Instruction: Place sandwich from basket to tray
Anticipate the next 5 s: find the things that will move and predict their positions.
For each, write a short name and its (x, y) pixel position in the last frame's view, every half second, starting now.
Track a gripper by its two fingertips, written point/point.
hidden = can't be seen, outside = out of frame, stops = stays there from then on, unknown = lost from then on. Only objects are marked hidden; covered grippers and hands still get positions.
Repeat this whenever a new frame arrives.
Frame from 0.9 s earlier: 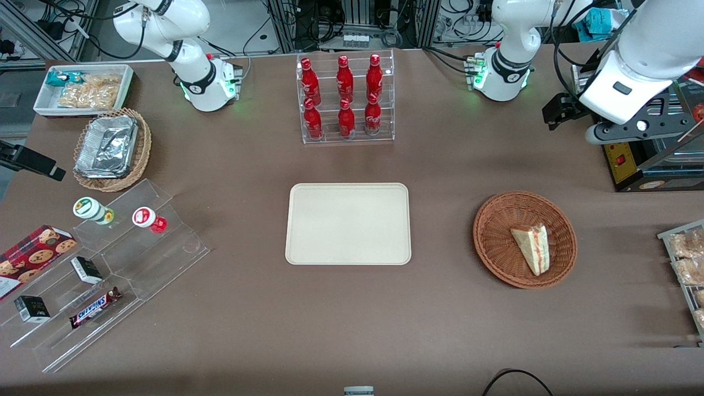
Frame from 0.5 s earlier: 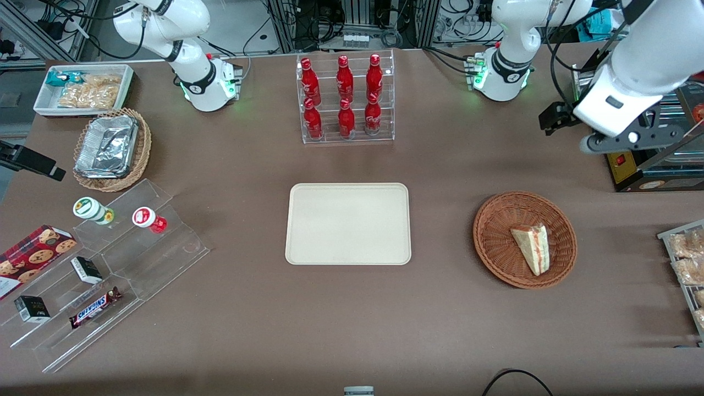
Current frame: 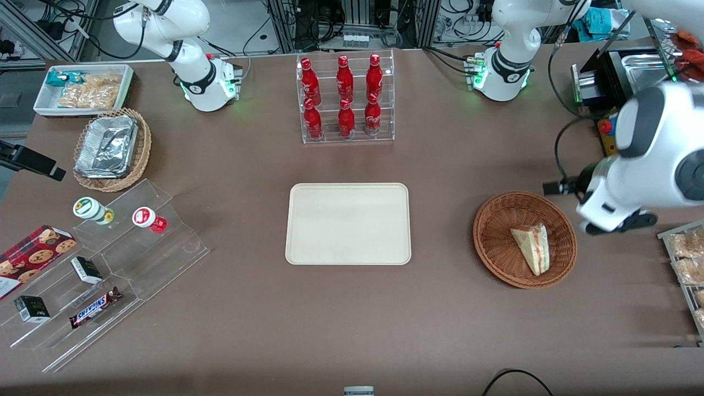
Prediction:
wedge sandwich: (531, 248) (531, 248) (531, 248) (529, 247) (504, 243) (410, 222) (363, 229) (350, 228) stops
gripper: (548, 187)/(587, 179) (529, 223)/(558, 211) (522, 242)/(548, 227) (524, 246)/(540, 236) (507, 238)/(514, 235) (405, 202)/(413, 202) (358, 219)/(366, 218) (341, 218)/(355, 216) (345, 223)/(377, 218) (432, 193)/(472, 185) (537, 161)/(582, 154)

